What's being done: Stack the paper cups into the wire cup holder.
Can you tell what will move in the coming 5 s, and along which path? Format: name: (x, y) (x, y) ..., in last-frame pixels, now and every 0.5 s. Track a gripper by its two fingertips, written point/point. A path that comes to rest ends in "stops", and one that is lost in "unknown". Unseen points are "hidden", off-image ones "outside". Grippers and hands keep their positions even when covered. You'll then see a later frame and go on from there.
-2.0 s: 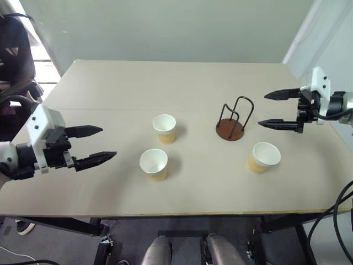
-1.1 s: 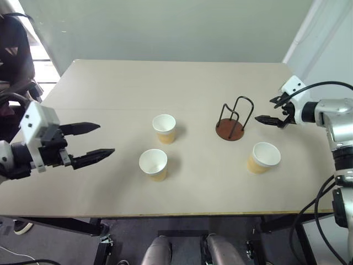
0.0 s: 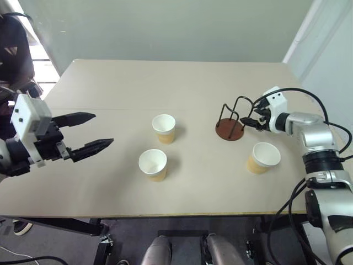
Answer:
wire cup holder with wooden base: (233, 120) (234, 119) (220, 139) (206, 159) (194, 175) stops
yellow and white paper cup: (263, 158) (263, 158) (263, 158) (263, 158) (263, 158) (263, 158) (263, 158) (263, 158) (263, 158) (259, 150) (248, 129)
left gripper: (96, 115)/(114, 140) (94, 116)/(113, 140) (98, 117)/(115, 141) (101, 117)/(118, 141) (104, 118)/(121, 142) (103, 118)/(120, 142) (103, 115)/(120, 140) (106, 104)/(122, 130) (114, 104)/(128, 131) (113, 106)/(127, 132) (112, 107)/(126, 133)
right gripper: (254, 109)/(239, 119) (247, 110)/(244, 112) (230, 127)/(228, 129) (213, 144)/(212, 147) (199, 157)/(199, 160) (199, 152)/(198, 167) (204, 149)/(203, 176) (247, 129)/(250, 160) (264, 151)/(270, 179) (259, 149)/(261, 172) (254, 131)/(249, 149)

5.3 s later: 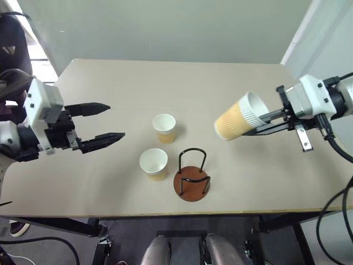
wire cup holder with wooden base: (193, 176) (193, 176) (193, 176) (193, 176) (193, 176) (194, 176) (194, 176) (195, 177) (196, 177) (200, 181) (203, 182)
yellow and white paper cup: (242, 117) (210, 143) (202, 151) (197, 168) (195, 174) (196, 174) (197, 173) (198, 174) (199, 174) (204, 178) (206, 179)
yellow and white paper cup: (154, 165) (154, 165) (154, 165) (154, 165) (154, 165) (155, 166) (157, 167) (164, 157) (173, 139) (194, 140) (213, 149)
yellow and white paper cup: (165, 129) (165, 129) (165, 129) (165, 129) (165, 129) (166, 128) (167, 128) (168, 128) (169, 128) (171, 128) (173, 128)
left gripper: (111, 107)/(125, 134) (112, 110)/(127, 137) (112, 114)/(126, 141) (114, 116)/(128, 143) (143, 138)/(141, 167) (158, 159)/(149, 181) (155, 173)/(152, 182) (160, 165)/(159, 170) (169, 144)/(169, 150) (188, 145)/(187, 151) (203, 155)/(202, 161)
right gripper: (251, 120)/(242, 135) (219, 145)/(212, 160) (210, 153)/(204, 168) (200, 150)/(209, 180) (227, 133)/(239, 171) (245, 124)/(254, 163) (248, 123)/(255, 163) (251, 122)/(256, 163) (254, 121)/(257, 162) (259, 118)/(260, 159) (264, 118)/(264, 160)

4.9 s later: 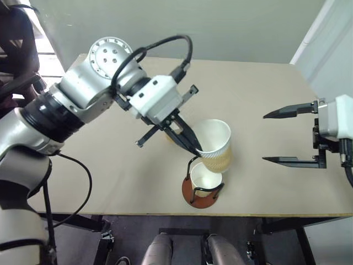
wire cup holder with wooden base: (203, 182) (203, 182) (203, 182) (203, 182) (203, 182) (204, 182) (208, 183) stops
yellow and white paper cup: (206, 179) (206, 179) (206, 179) (206, 179) (206, 179) (207, 179) (212, 180) (215, 180) stops
yellow and white paper cup: (212, 145) (209, 157) (207, 159) (207, 166) (208, 176) (208, 176) (213, 177) (216, 178) stops
yellow and white paper cup: (173, 128) (173, 128) (173, 128) (173, 128) hidden (174, 128) (178, 128) (179, 128) (194, 106) (222, 102) (224, 150)
left gripper: (202, 151)/(201, 157) (200, 162)/(198, 168) (198, 165)/(196, 170) (201, 166)/(193, 174) (197, 139)/(182, 158) (174, 107)/(167, 130) (180, 121)/(175, 137) (181, 129)/(180, 138) (192, 108)/(194, 115) (214, 104)/(216, 115) (215, 152)/(214, 161)
right gripper: (263, 117)/(262, 158) (267, 119)/(267, 164) (270, 120)/(268, 166) (272, 119)/(268, 165) (272, 116)/(268, 162) (268, 114)/(265, 159) (268, 114)/(265, 158) (269, 113)/(265, 158) (272, 112)/(268, 156) (283, 110)/(276, 155) (295, 110)/(286, 156)

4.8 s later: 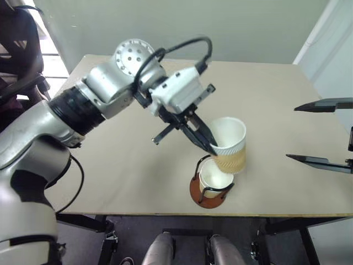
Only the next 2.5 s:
yellow and white paper cup: (215, 180) (215, 180) (214, 180) (213, 179) (211, 178) (207, 178)
yellow and white paper cup: (216, 178) (216, 178) (216, 177) (214, 176) (212, 176) (208, 176)
yellow and white paper cup: (227, 145) (220, 158) (215, 166) (214, 172) (212, 173) (208, 173)
left gripper: (218, 146)/(217, 156) (212, 161)/(210, 168) (212, 165)/(201, 175) (222, 159)/(192, 179) (218, 109)/(196, 141) (141, 121)/(141, 151)
right gripper: (294, 109)/(286, 155) (296, 112)/(286, 157) (296, 112)/(287, 157) (296, 111)/(286, 156) (283, 117)/(279, 158) (270, 120)/(271, 157)

